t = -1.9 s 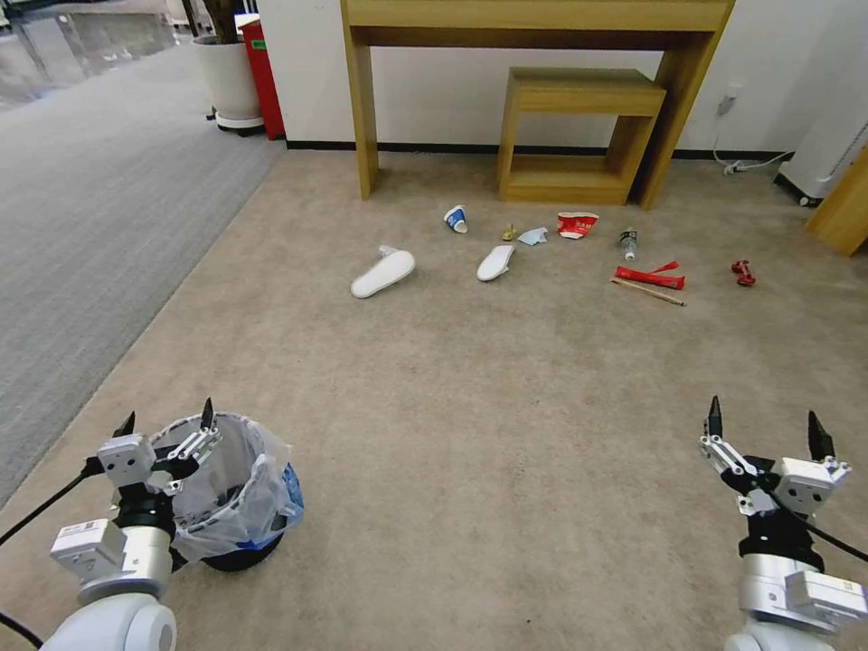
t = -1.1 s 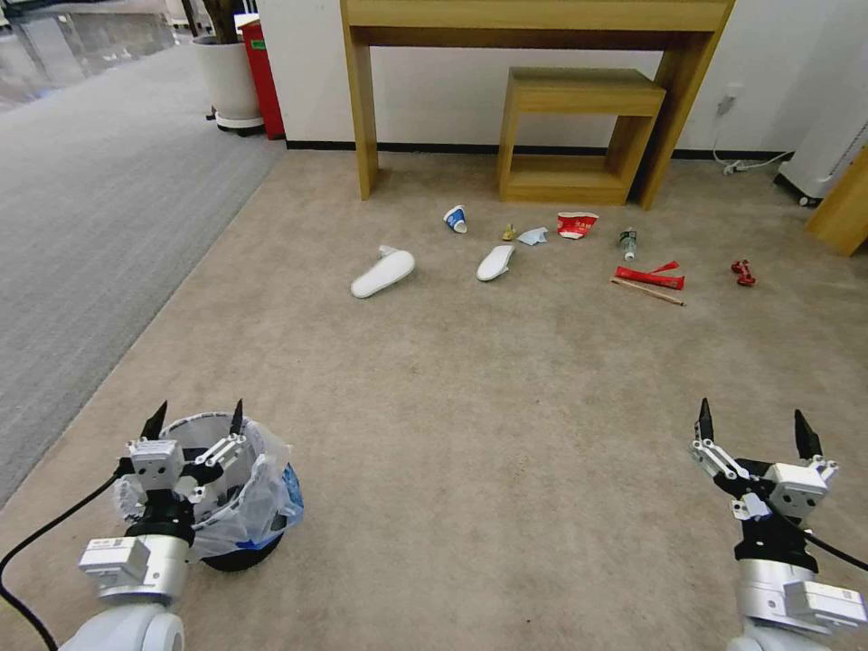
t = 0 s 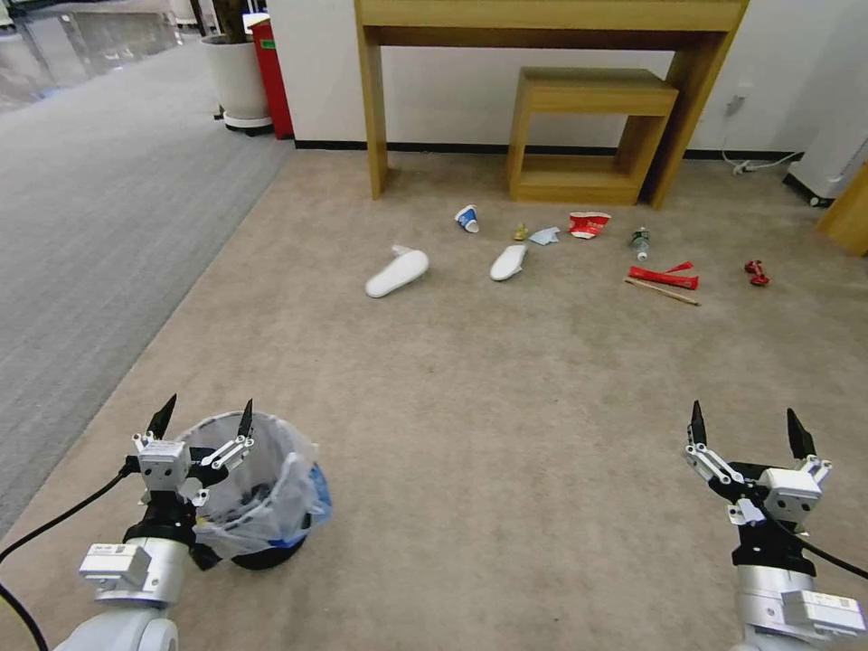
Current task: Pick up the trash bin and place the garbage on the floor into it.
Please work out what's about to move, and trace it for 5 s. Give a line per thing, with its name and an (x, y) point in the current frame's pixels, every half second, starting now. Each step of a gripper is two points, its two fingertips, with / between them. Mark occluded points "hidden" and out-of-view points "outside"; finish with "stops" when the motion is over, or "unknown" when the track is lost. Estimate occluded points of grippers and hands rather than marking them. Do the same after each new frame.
trash bin with plastic liner: (245, 491) (294, 490) (319, 489) (334, 488) (334, 488) (334, 488) (334, 488) (334, 488) (335, 490) stops
white slipper: (399, 273) (426, 273) (438, 273) (445, 273) stops
crumpled white wrapper: (406, 254) (430, 254) (442, 254) (449, 254) stops
robot's left gripper: (178, 403)/(254, 407) (178, 402)/(254, 407) (179, 403)/(254, 407) (184, 401)/(256, 407) (214, 433)/(275, 439) (204, 459)/(265, 462) (229, 470)/(284, 471) (259, 463)/(311, 465) (262, 457)/(312, 458) (270, 462)/(296, 462) (281, 469)/(283, 469)
robot's right gripper: (790, 414)/(696, 406) (791, 415)/(697, 406) (792, 416)/(697, 407) (792, 412)/(696, 403) (780, 405)/(686, 400) (759, 402)/(671, 400) (749, 403)/(663, 401) (748, 405)/(663, 403) stops

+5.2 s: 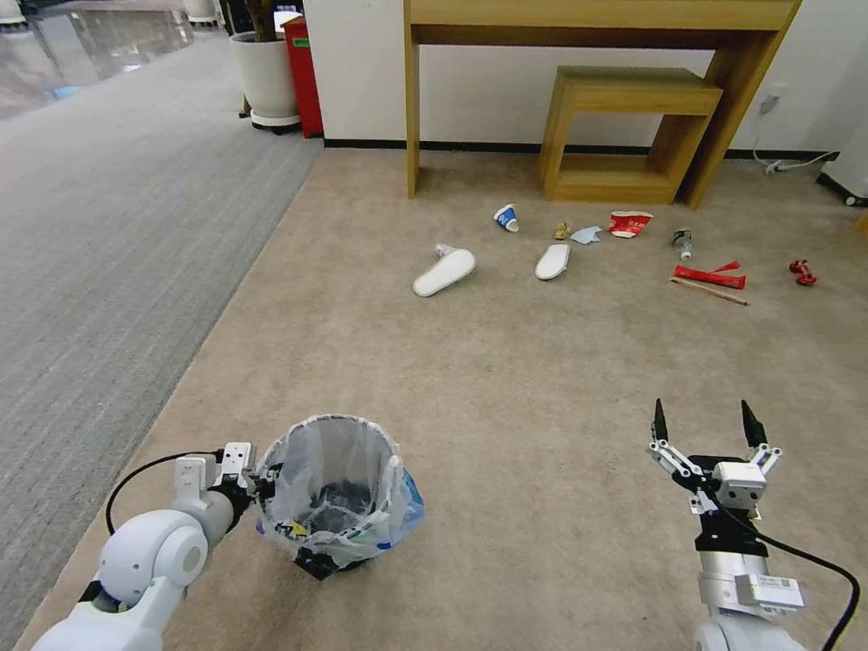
trash bin with plastic liner: (338, 494) (323, 474) (321, 431) (313, 419) (317, 416) (311, 416) (305, 415) (298, 415) (269, 424) (245, 431) (241, 427)
white slipper: (445, 273) (445, 273) (445, 273) (445, 273) (445, 273) (446, 289) (448, 305) (449, 321) (450, 353) (451, 387) (453, 431)
crumpled white wrapper: (449, 254) (449, 254) (449, 254) (449, 254) (449, 254) (451, 269) (453, 283) (454, 298) (456, 325) (458, 355) (461, 394)
robot's left gripper: (279, 469)/(281, 469) (260, 452)/(261, 452) (248, 426)/(248, 425) (241, 419)/(241, 419) (243, 417)/(244, 417) (242, 416)/(243, 416) (235, 416)/(236, 416) (227, 417)/(228, 416) (191, 423)/(192, 423) (168, 430)/(168, 430) (164, 428)/(165, 427)
robot's right gripper: (743, 406)/(658, 404) (767, 399)/(677, 395) (780, 393)/(691, 387) (783, 400)/(695, 391) (788, 398)/(698, 388) stops

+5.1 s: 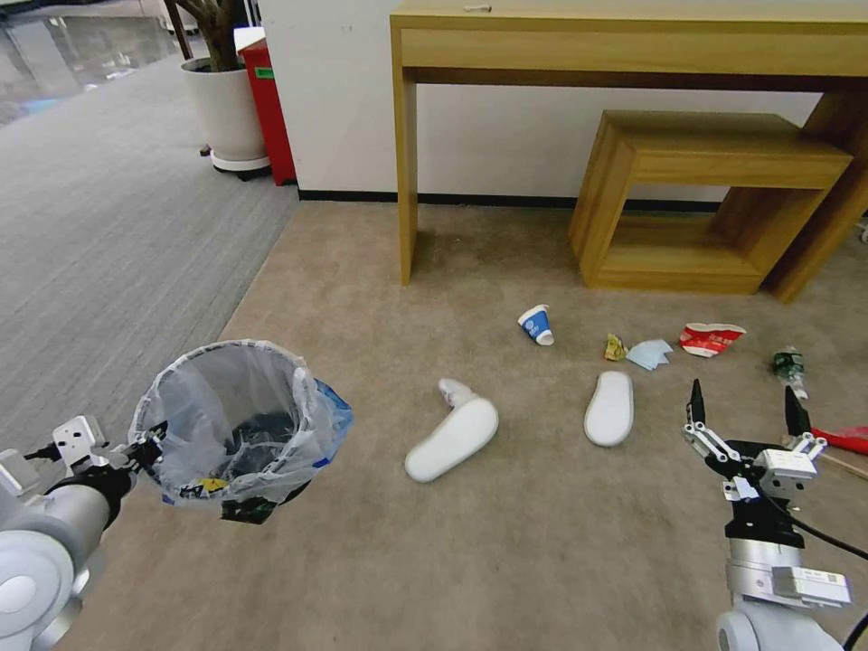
white slipper: (453, 439) (455, 475) (458, 511) (458, 518) stops
crumpled white wrapper: (461, 401) (465, 432) (469, 462) stops
robot's right gripper: (788, 391)/(696, 384) (788, 391)/(696, 384) (786, 390)/(694, 383) (765, 394)/(677, 389) (610, 437)/(566, 431) (502, 494)/(478, 476) (491, 505)/(469, 482) (513, 495)/(492, 470) (539, 514)/(513, 489) (533, 527)/(505, 503) (512, 524)/(483, 503)

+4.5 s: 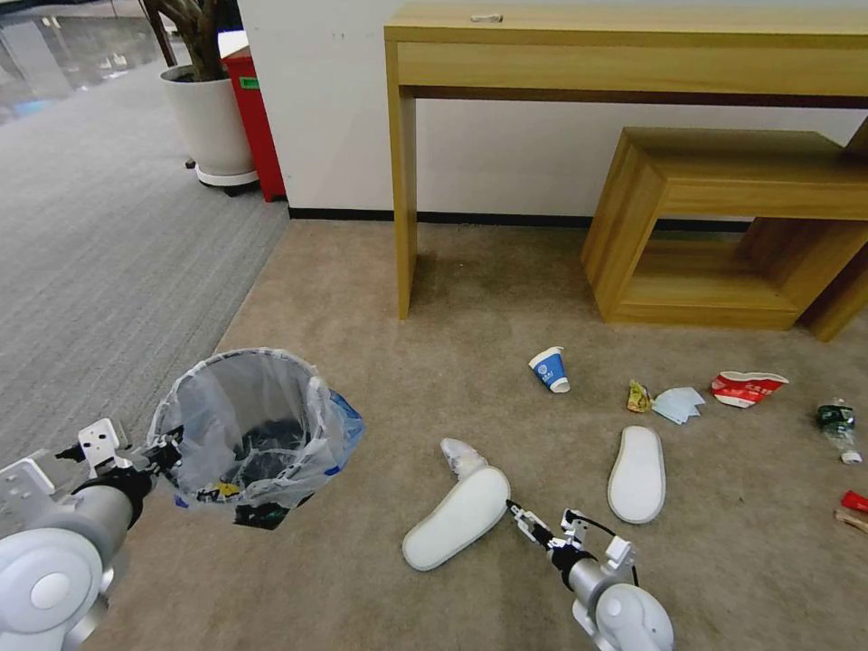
trash bin with plastic liner: (255, 434) (252, 435) (250, 436) (251, 437) (262, 442) (286, 454) (322, 477) (375, 514) (390, 530) (394, 539) (394, 537)
white slipper: (458, 518) (458, 518) (458, 518) (458, 517) (467, 489) (491, 423) (500, 358) (451, 364) (429, 399) (421, 436) (429, 467)
robot's left gripper: (179, 432)/(180, 431) (176, 433)/(177, 433) (176, 434)/(177, 434) (178, 436)/(179, 435) (181, 436)/(182, 436) (201, 433)/(202, 432) (251, 461)/(252, 461) (303, 490)/(303, 490) (324, 504)/(325, 504) stops
robot's right gripper: (533, 527)/(505, 503) (512, 524)/(483, 503) (504, 519)/(479, 502) (492, 506)/(483, 501) (493, 499)/(492, 499) (518, 442)/(518, 442) (539, 359)/(539, 359) (491, 364)/(491, 364) (439, 413)/(439, 413) (451, 439)/(451, 439) (457, 461)/(458, 461)

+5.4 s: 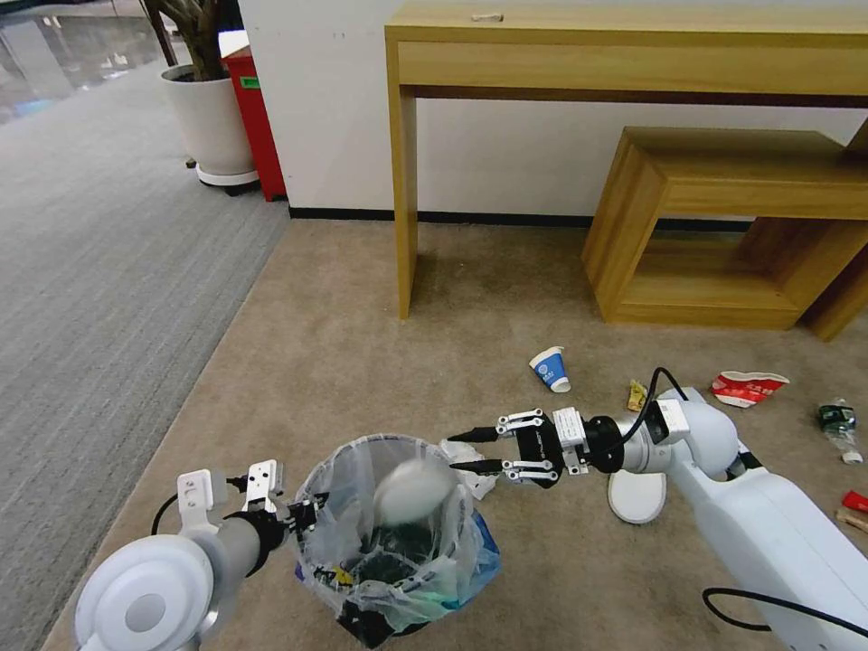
trash bin with plastic liner: (395, 536) (363, 510) (324, 484) (254, 457) (241, 457) (242, 455) (243, 452) (241, 448) (244, 446) stops
white slipper: (414, 492) (373, 504) (329, 507) (271, 481) (259, 481) (259, 480) (259, 476) (258, 472) (260, 471) stops
crumpled white wrapper: (469, 468) (469, 468) (469, 468) (469, 468) (469, 468) (470, 479) (471, 493) stops
robot's left gripper: (325, 500)/(326, 499) (324, 497)/(325, 497) (256, 454)/(256, 454) (172, 453)/(172, 453) (163, 459)/(164, 458) (163, 454)/(164, 454) (165, 451)/(166, 451) (164, 446)/(165, 445) (167, 444)/(168, 444) stops
robot's right gripper: (454, 440)/(457, 468) (466, 371)/(463, 438) (559, 322)/(518, 346) (629, 354)/(574, 362) (632, 375)/(576, 380) (624, 374)/(569, 382) (622, 375)/(567, 384) (576, 402)/(528, 419) (509, 419)/(467, 440) (467, 442)/(427, 462) (473, 460)/(435, 481)

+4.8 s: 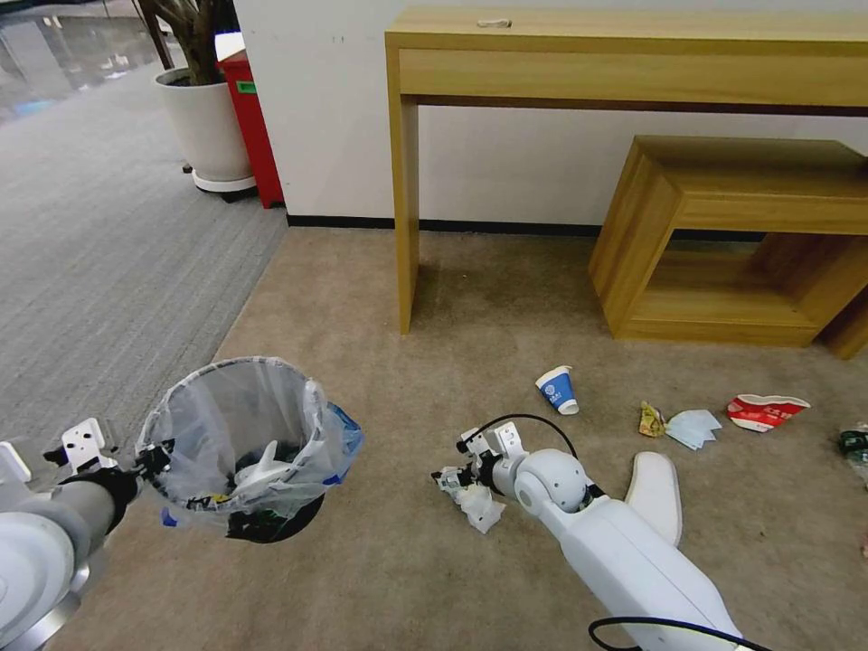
trash bin with plastic liner: (248, 448) (251, 448) (252, 447) (253, 447) (256, 448) (259, 450) (278, 460) (317, 474) (336, 479) (340, 479) (344, 479)
white slipper: (264, 472) (267, 472) (268, 471) (269, 471) (272, 473) (274, 474) (289, 487) (322, 499) (338, 503) stops
crumpled white wrapper: (472, 499) (472, 499) (473, 499) (475, 498) (478, 486) (481, 465) (485, 375) (433, 295) (393, 300) (370, 353) (348, 406)
robot's left gripper: (171, 446)/(172, 445) (174, 447)/(175, 447) (174, 445)/(175, 445) (175, 446)/(176, 446) (178, 447)/(180, 446) (179, 448)/(180, 447) (204, 452)/(205, 451) (244, 455)/(245, 455) (280, 449)/(281, 449) stops
robot's right gripper: (471, 453)/(432, 474) (480, 473)/(443, 494) (483, 488)/(445, 508) (491, 491)/(453, 512) (499, 491)/(481, 501) (491, 484)/(491, 484) (495, 371)/(495, 371) (455, 270)/(455, 270) (351, 346)/(351, 346) (359, 407)/(359, 407) (369, 404)/(361, 425)

